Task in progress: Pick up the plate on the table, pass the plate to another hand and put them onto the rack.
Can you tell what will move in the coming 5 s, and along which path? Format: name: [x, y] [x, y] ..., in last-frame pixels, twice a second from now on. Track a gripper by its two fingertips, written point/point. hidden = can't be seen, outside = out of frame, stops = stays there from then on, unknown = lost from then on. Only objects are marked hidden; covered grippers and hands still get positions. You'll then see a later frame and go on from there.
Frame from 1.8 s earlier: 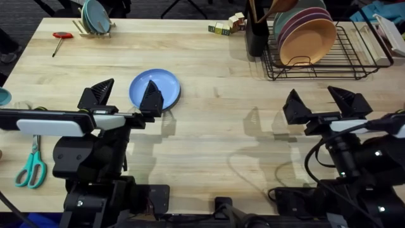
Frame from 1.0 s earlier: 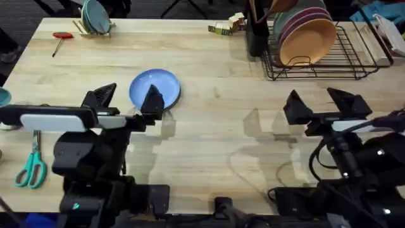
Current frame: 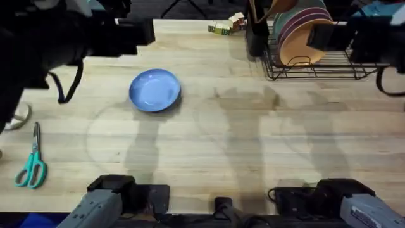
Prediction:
blue plate: [155, 91] [155, 91] [155, 91] [155, 91] [155, 91] [152, 91] [155, 91] [158, 85] [158, 75] [164, 62] [174, 58]
robot's left gripper: [99, 26]/[141, 27] [97, 37]/[137, 35] [78, 67]/[113, 57] [100, 85]/[129, 76] [113, 100]/[138, 92] [114, 99]/[138, 91] [129, 94]/[132, 93] [138, 90]/[138, 90] [133, 73]/[133, 73] [136, 49]/[136, 49] [147, 45]/[147, 45]
robot's right gripper: [315, 30]/[354, 32] [298, 32]/[330, 33] [296, 33]/[327, 34] [296, 33]/[327, 34] [290, 38]/[320, 39] [288, 39]/[317, 41] [288, 39]/[317, 41] [292, 20]/[321, 26] [278, 2]/[307, 8] [238, 22]/[263, 29] [207, 42]/[231, 49]

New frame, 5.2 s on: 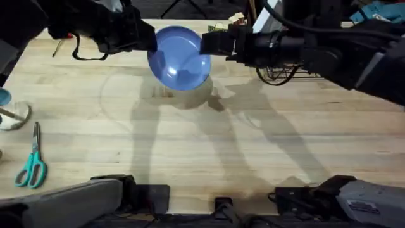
blue plate: [179, 58] [190, 58] [189, 58] [187, 56] [193, 60] [208, 53] [247, 29] [298, 12] [343, 10] [356, 14] [342, 24]
robot's left gripper: [152, 46]/[152, 46] [164, 44]/[164, 44] [164, 43]/[164, 43] [161, 43]/[161, 43] [152, 47]/[180, 39] [152, 44]/[181, 36] [152, 40]/[181, 32] [152, 40]/[181, 32] [152, 43]/[181, 33] stops
robot's right gripper: [202, 47]/[227, 54] [199, 54]/[222, 65] [210, 57]/[218, 60] [216, 58]/[216, 58] [221, 54]/[221, 54] [236, 42]/[236, 42] [282, 4]/[282, 4] outside outside outside outside

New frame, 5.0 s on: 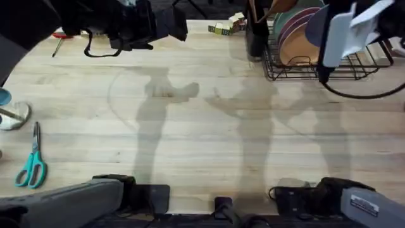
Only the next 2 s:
blue plate: [342, 24] [323, 37] [314, 47] [312, 51] [311, 51]
robot's right gripper: outside [323, 18]/[323, 18] [312, 35]/[312, 30] [311, 53]/[309, 21] [315, 48]/[329, 7]

